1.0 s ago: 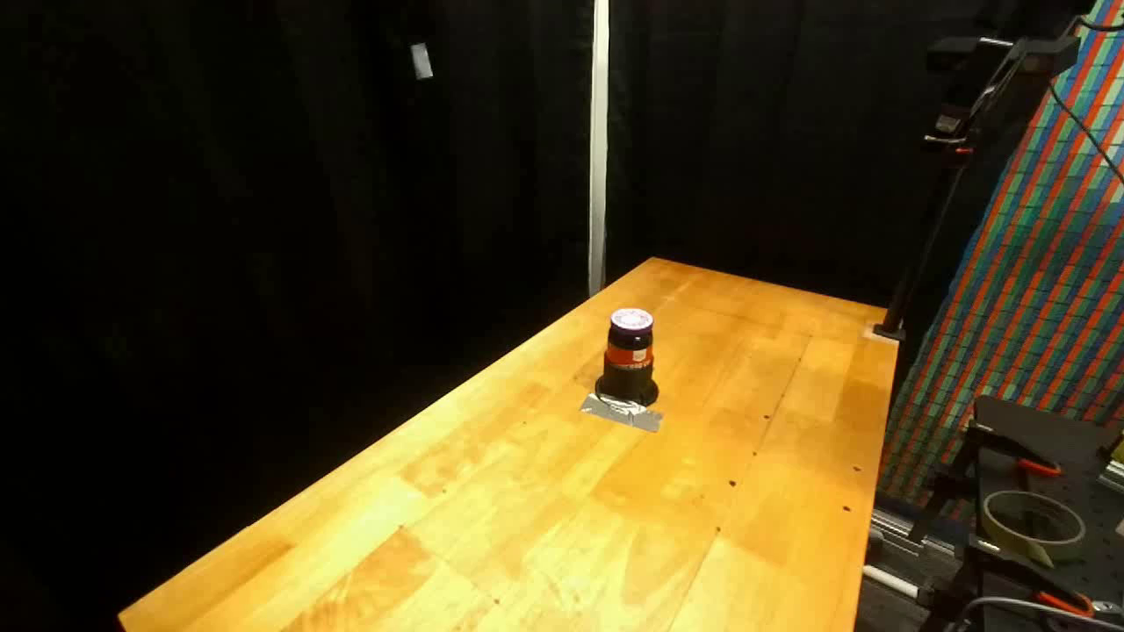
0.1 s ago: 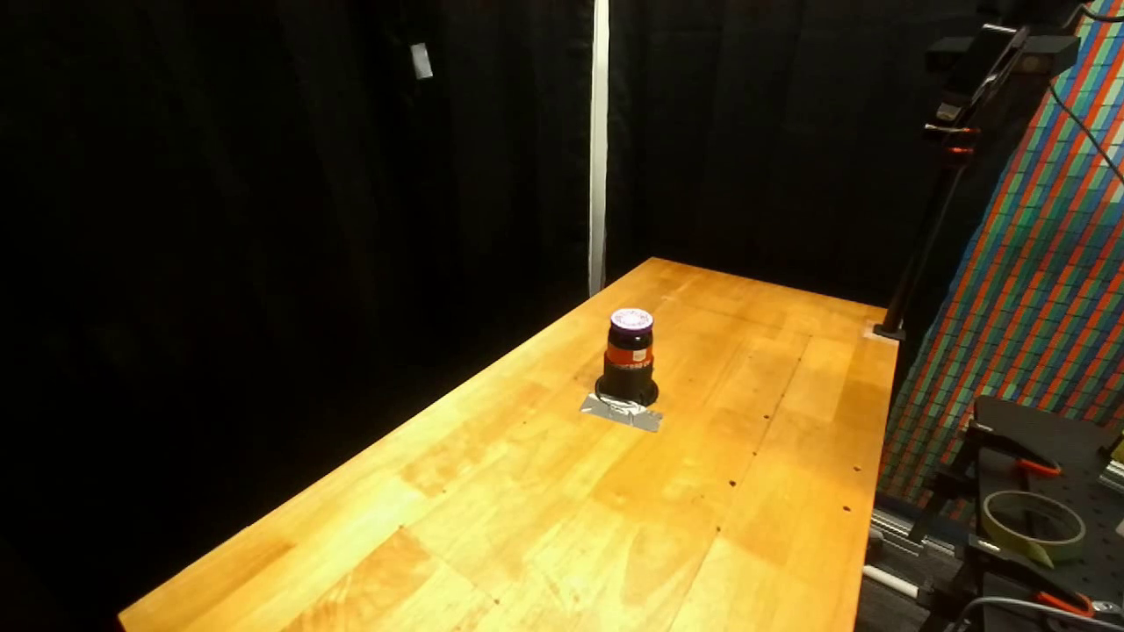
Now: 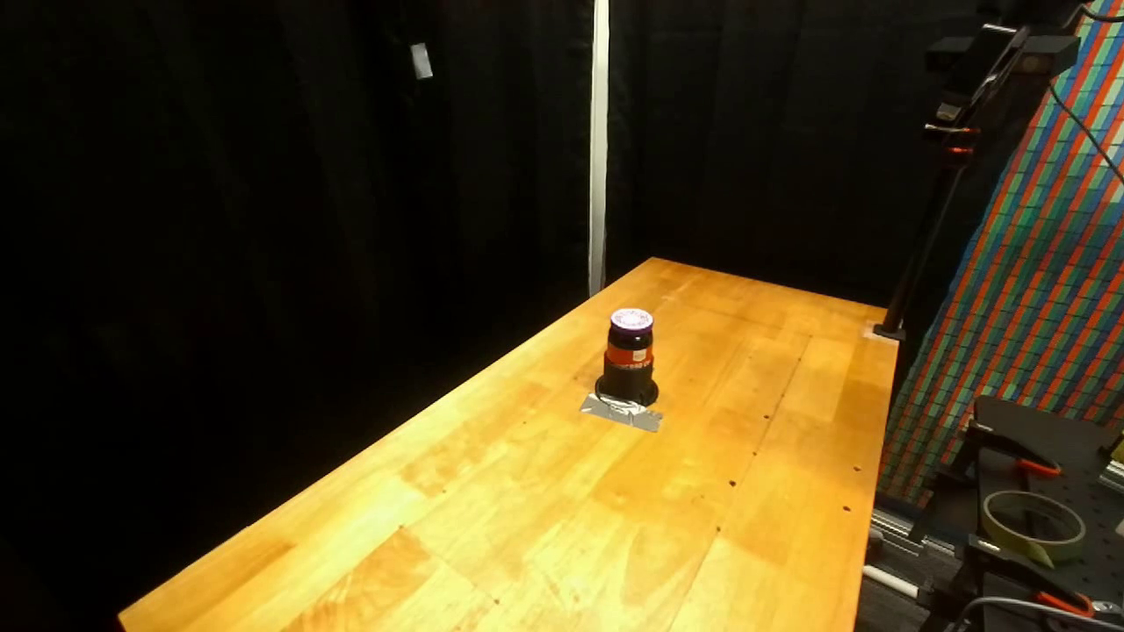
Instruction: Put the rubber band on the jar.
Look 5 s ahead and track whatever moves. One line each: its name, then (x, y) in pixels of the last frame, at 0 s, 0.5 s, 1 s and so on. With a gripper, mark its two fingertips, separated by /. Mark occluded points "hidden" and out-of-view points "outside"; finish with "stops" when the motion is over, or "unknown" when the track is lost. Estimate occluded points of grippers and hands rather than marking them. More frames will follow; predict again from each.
thin rubber band: (952, 128) (903, 152) (784, 216) (699, 269) (658, 293) (633, 308) (622, 317) (623, 321) (627, 324) (640, 329) (646, 334)
gripper: (944, 136)/(928, 142) (909, 149)/(893, 160) (789, 212)/(766, 231) (709, 263)/(682, 281) (666, 291)/(639, 311) (644, 302)/(618, 322) (633, 308)/(607, 328) (632, 312)/(606, 332) (633, 318)/(608, 338) (665, 320)/(643, 343) (681, 327)/(661, 351)

